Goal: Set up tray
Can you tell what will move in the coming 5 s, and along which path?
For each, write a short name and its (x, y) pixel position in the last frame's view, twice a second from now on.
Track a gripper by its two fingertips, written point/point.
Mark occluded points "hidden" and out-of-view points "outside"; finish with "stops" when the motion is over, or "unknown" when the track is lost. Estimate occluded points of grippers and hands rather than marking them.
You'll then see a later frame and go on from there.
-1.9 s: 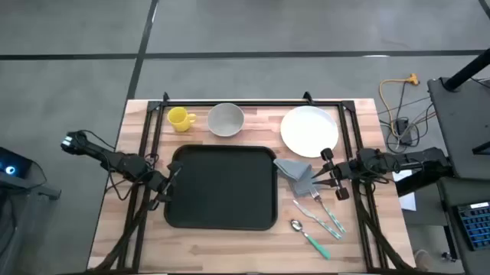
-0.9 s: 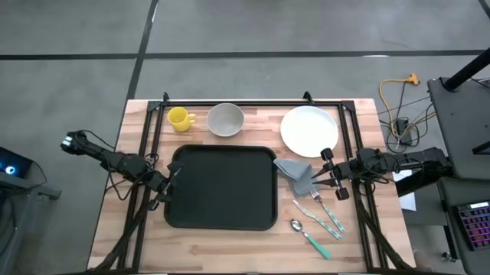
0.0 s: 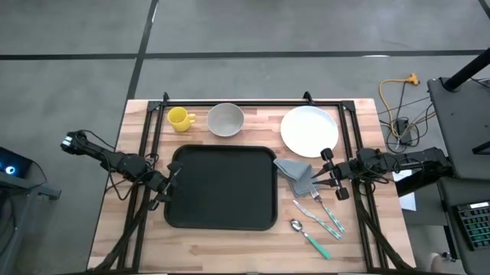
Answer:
robot's left gripper: (187, 196)/(183, 202) (187, 196)/(183, 202) (187, 196)/(183, 202) (187, 196)/(183, 202) (187, 196)/(183, 202) (187, 196)/(183, 202) (187, 196)/(183, 202) (187, 196)/(183, 202) (187, 196)/(183, 202) (187, 196)/(183, 202) (189, 180)/(187, 187)

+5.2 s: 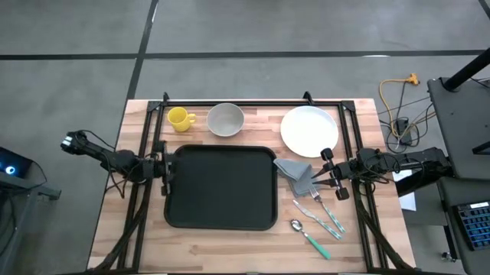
robot's left gripper: (189, 162)/(189, 170) (183, 139)/(187, 145) (181, 124)/(185, 128) (174, 115)/(179, 119) (177, 116)/(181, 120) (178, 118)/(182, 121) (181, 117)/(185, 121) (180, 117)/(184, 120) (180, 119)/(184, 123) stops

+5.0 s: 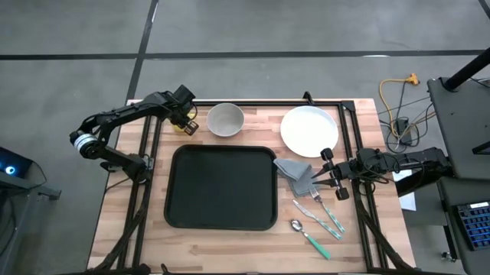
yellow mug: (181, 119) (185, 122) (189, 126) (192, 133) (190, 142) (188, 150) stops
robot's left gripper: (182, 120)/(183, 121) (182, 119)/(182, 119) (188, 124)/(188, 124) (193, 138)/(193, 138) (192, 152)/(192, 152) (189, 155)/(189, 155) (188, 157)/(188, 157) (188, 157)/(188, 157) (187, 156)/(189, 158) (187, 155)/(189, 158) (193, 148)/(195, 152)

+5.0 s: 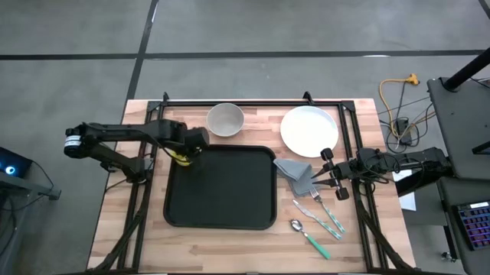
robot's left gripper: (193, 148)/(195, 152) (201, 146)/(202, 150) (212, 192)/(211, 196) (192, 233)/(189, 237) (173, 213)/(169, 217) (163, 203)/(159, 207) (165, 208)/(161, 212) (168, 211)/(165, 214) stops

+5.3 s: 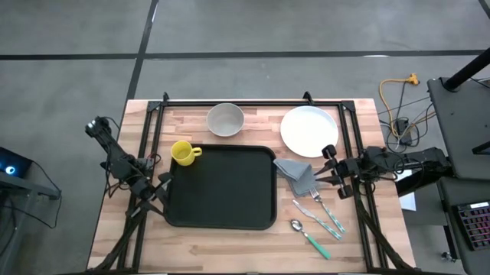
robot's right gripper: (315, 179)/(313, 176) (311, 165)/(311, 162) (311, 156)/(311, 153) (303, 158)/(303, 155) (300, 160)/(301, 157) (300, 157)/(302, 152) (297, 155)/(300, 147) (295, 156)/(298, 150) (298, 152)/(299, 150) (298, 150)/(298, 150) (294, 151)/(294, 151)

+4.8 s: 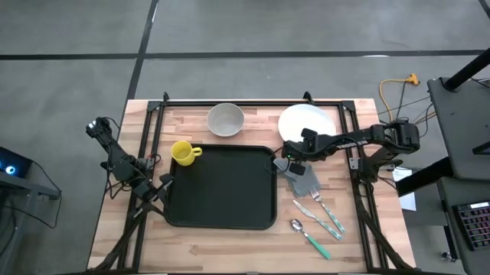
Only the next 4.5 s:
white plate: (307, 129) (289, 137) (276, 144) (264, 153) (247, 167) (228, 179) (211, 189) (202, 195) stops
robot's right gripper: (297, 151)/(297, 151) (286, 158)/(286, 158) (282, 172)/(282, 172) (277, 178)/(277, 178) (262, 190)/(262, 190) (246, 202)/(246, 202) (235, 209)/(235, 209) (226, 212)/(226, 212) stops

